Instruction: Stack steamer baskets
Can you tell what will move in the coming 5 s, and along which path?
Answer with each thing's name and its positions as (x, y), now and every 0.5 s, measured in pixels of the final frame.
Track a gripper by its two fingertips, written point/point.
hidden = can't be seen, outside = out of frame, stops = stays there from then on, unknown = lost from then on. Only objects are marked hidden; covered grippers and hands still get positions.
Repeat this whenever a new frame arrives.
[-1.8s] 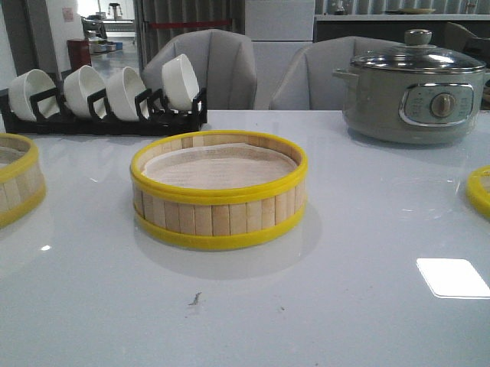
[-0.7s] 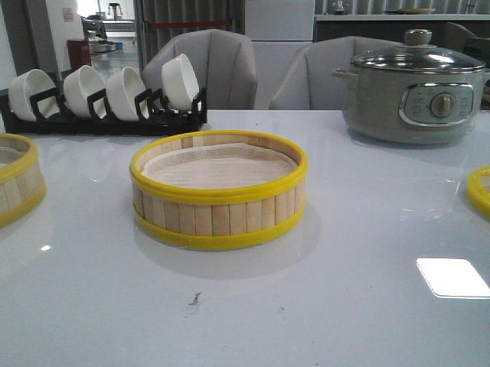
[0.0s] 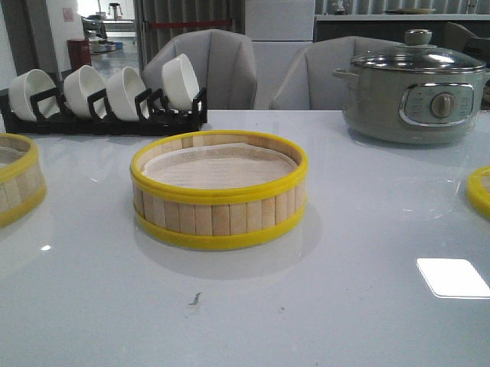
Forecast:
yellow-rimmed bamboo steamer basket: (15, 180) (15, 180) (15, 180) (15, 180) (15, 180) (15, 180) (17, 183) (18, 186) (69, 162) (173, 148) (219, 142)
left gripper: outside outside (14, 124)/(27, 122) (25, 136)/(37, 135) (21, 147)/(33, 146) (19, 157)/(30, 159) (23, 169)/(36, 173) (27, 181)/(43, 187) (104, 153)/(119, 159) (237, 148)/(253, 156) (296, 146)/(312, 154)

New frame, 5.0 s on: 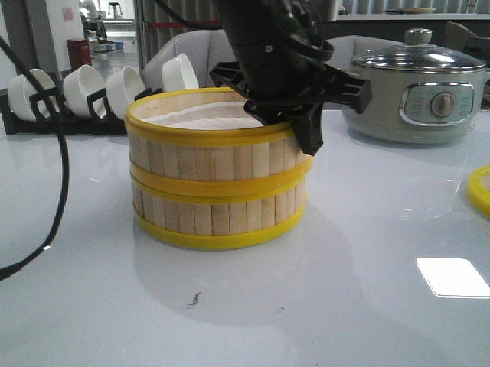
left gripper: (296, 146)/(312, 154) (286, 142)/(301, 150) (285, 142)/(300, 150) (289, 142)/(304, 149) (291, 140)/(309, 149) (288, 137)/(314, 148) (287, 132)/(315, 144) outside outside outside outside

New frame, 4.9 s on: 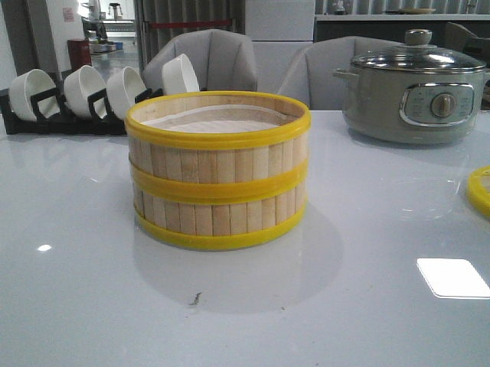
yellow-rimmed woven steamer lid: (481, 191) (481, 191) (481, 191) (481, 191) (481, 191) (481, 191) (481, 191) (481, 191) (481, 191) (481, 191) (460, 166)

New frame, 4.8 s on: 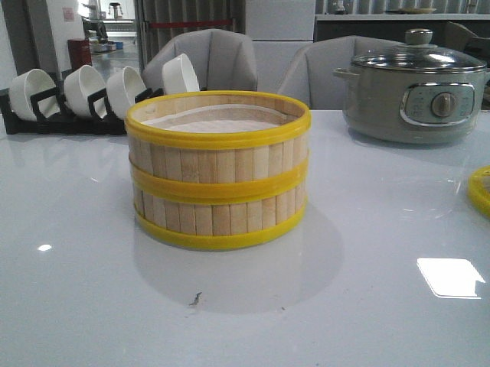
yellow-rimmed woven steamer lid: (481, 191) (423, 123) (366, 55) (313, 61) (261, 87) (219, 108) (219, 107) (218, 104) (217, 105) stops
right gripper: outside outside (348, 5)/(371, 7) (307, 26)/(329, 27) (254, 53)/(276, 53) (211, 75)/(233, 74) (211, 75)/(233, 75) (210, 74)/(232, 73) (208, 75)/(230, 74) (207, 76)/(229, 76) (201, 76)/(233, 75)

